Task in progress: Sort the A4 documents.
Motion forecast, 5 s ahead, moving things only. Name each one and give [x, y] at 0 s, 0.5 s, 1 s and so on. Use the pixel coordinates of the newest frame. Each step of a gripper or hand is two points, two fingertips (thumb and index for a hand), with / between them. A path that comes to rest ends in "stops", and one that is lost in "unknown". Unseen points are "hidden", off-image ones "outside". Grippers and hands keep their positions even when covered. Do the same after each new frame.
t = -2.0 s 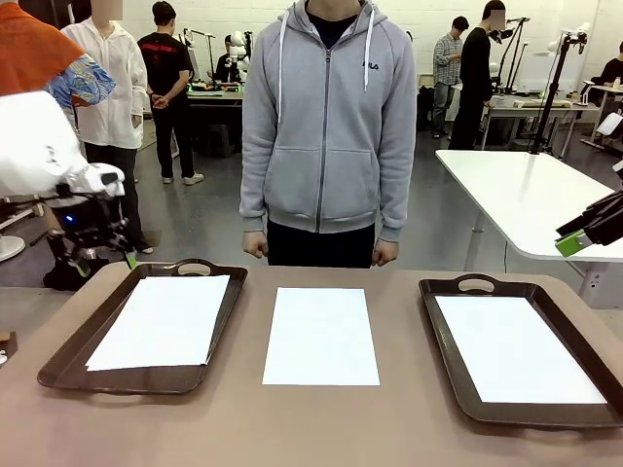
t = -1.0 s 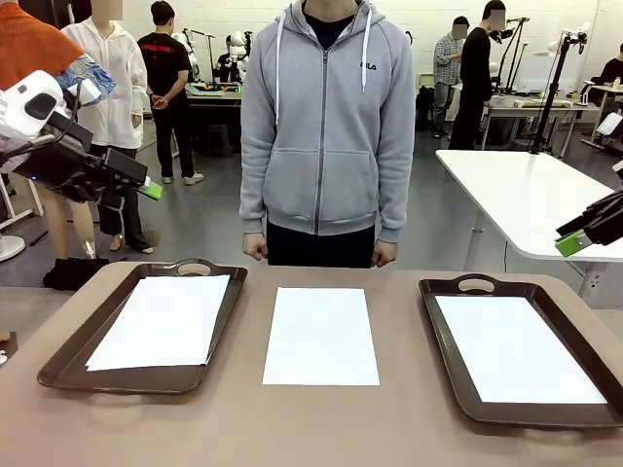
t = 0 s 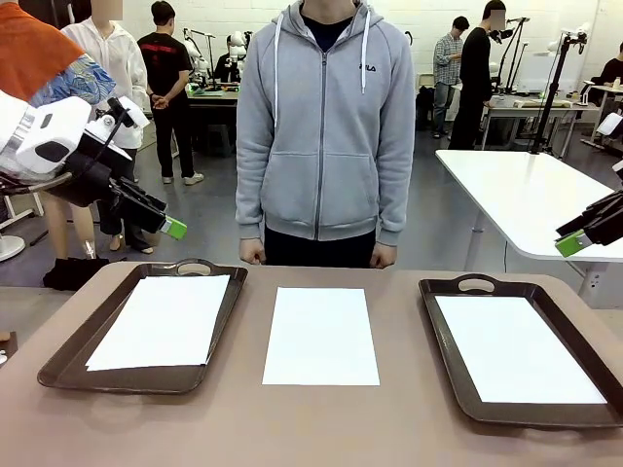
white A4 paper sheet: [321, 335] [321, 335] [321, 335] [321, 335] [321, 334] [312, 329] [306, 296] [324, 236] [330, 205] [336, 212] [330, 205]
hand on the left: [264, 262]/[257, 264] [266, 260]/[261, 263] [270, 240]/[262, 243] [282, 263]/[260, 272] [295, 288]/[265, 294] [291, 288]/[268, 295] [285, 251]/[272, 255] [304, 209]/[286, 219] [295, 188]/[283, 202] [295, 201]/[282, 210] [287, 199]/[276, 206]
hand on the right: [371, 266]/[378, 268] [365, 263]/[373, 265] [374, 239]/[379, 243] [365, 250]/[371, 262] [360, 263]/[367, 281] [361, 267]/[368, 285] [357, 265]/[356, 287] [363, 223]/[377, 227] [371, 202]/[377, 214] [370, 203]/[384, 211] [365, 199]/[378, 206]

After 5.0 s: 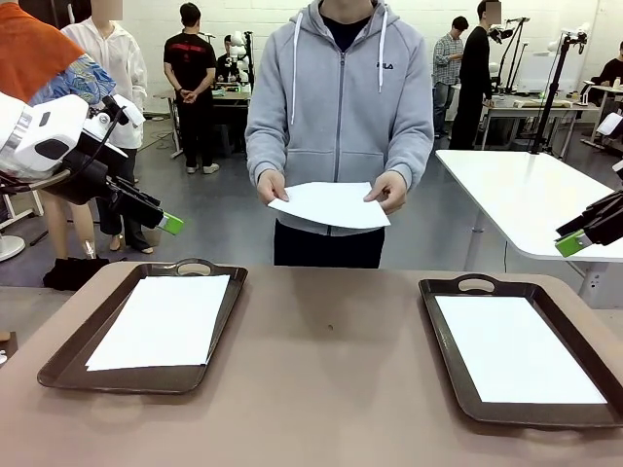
white A4 paper sheet: [330, 205] [321, 193] [312, 192] [308, 207] [315, 217] [312, 216] [311, 214] [310, 213] [310, 215] stops
hand on the left: [287, 199]/[276, 206] [278, 193]/[283, 203] [264, 192]/[275, 204] [265, 203]/[265, 211] [274, 208]/[265, 212] [272, 207]/[262, 211] [268, 206]/[257, 210] [265, 208]/[254, 212] [264, 211]/[252, 213] stops
hand on the right: [365, 199]/[378, 206] [365, 174]/[375, 177] [428, 161]/[446, 164] [495, 236]/[530, 251] [493, 258]/[527, 279] [491, 257]/[525, 278] [488, 252]/[525, 272] [483, 249]/[518, 269] stops
robot's right gripper: [562, 236]/[560, 250] [562, 236]/[560, 250] [562, 236]/[560, 250] [562, 236]/[560, 250] [562, 236]/[560, 250] [562, 236]/[560, 250] [562, 236]/[560, 250] [562, 236]/[560, 250] [519, 220]/[516, 222] [472, 215]/[461, 200] [434, 224]/[426, 197]

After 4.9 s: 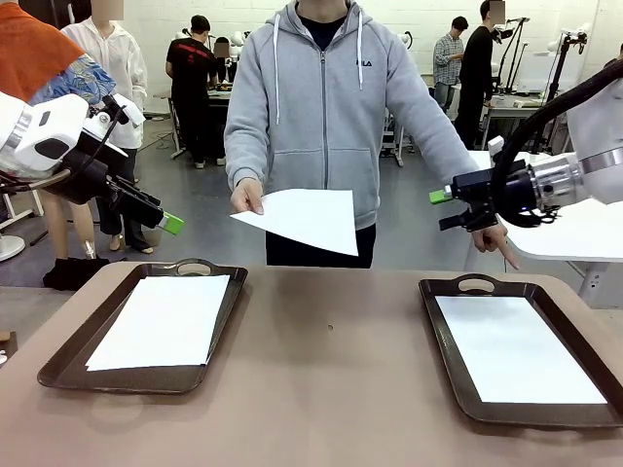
white A4 paper sheet: [307, 218] [308, 216] [308, 215] [308, 215] [309, 216] [309, 217] [307, 216] [307, 216] [303, 223] [310, 239] [325, 243]
hand on the left: [262, 213]/[250, 216] [263, 212]/[251, 215] [263, 211]/[251, 214] [263, 211]/[252, 215] [263, 212]/[252, 215] [263, 212]/[251, 215] [262, 211]/[250, 214] [262, 210]/[249, 214] [258, 211]/[247, 216] [265, 223]/[263, 233] [260, 244]/[257, 250]
robot's right gripper: [441, 225]/[432, 200] [402, 228]/[398, 197] [374, 240]/[372, 208] [352, 237]/[351, 202] [334, 231]/[334, 195] [331, 229]/[330, 201] [328, 221]/[328, 210] [333, 215]/[333, 215] stops

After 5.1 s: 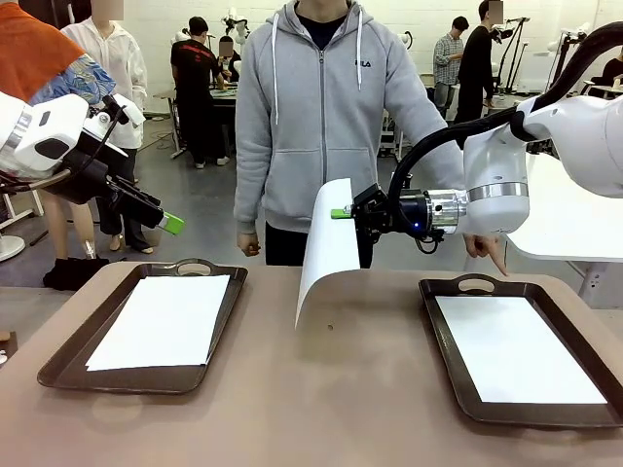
white A4 paper sheet: [328, 243] [327, 243] [354, 249] [412, 284] [475, 301] [498, 309] [506, 313] [503, 310] [495, 317] [493, 327] [502, 341]
hand on the left: [259, 248]/[254, 254] [263, 261]/[255, 263] stops
robot's right gripper: [333, 215]/[333, 214] [333, 216]/[333, 216] [361, 206]/[361, 206] [426, 248]/[426, 247] [479, 260]/[479, 260] [506, 266]/[506, 266] [513, 277]/[513, 276] [509, 269]/[509, 269] [505, 287]/[504, 287] [509, 312]/[509, 312] [522, 330]/[522, 330]

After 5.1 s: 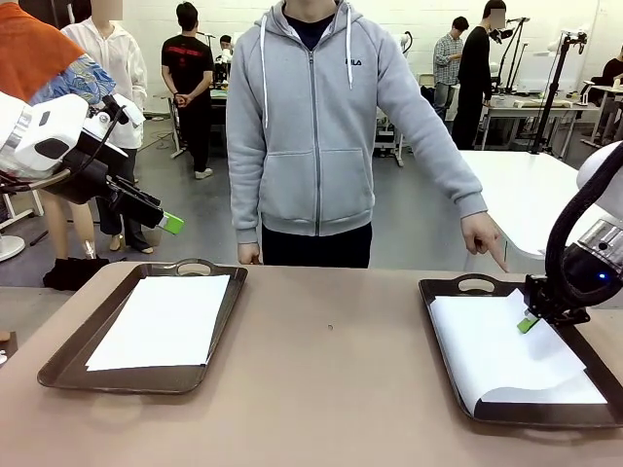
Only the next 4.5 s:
hand on the right: [474, 253]/[508, 272] [474, 253]/[508, 272] [474, 253]/[508, 272] [475, 252]/[509, 272] [474, 252]/[507, 270] [473, 250]/[507, 269] [472, 249]/[506, 269] [472, 248]/[505, 269] [418, 226]/[425, 233] [372, 247]/[377, 253]
robot's right gripper: [523, 331]/[522, 331] [524, 318]/[524, 318] [528, 317]/[528, 317] [534, 322]/[533, 322] [534, 323]/[525, 321] [542, 320]/[515, 314] [559, 320]/[519, 311] [568, 321]/[524, 312] stops

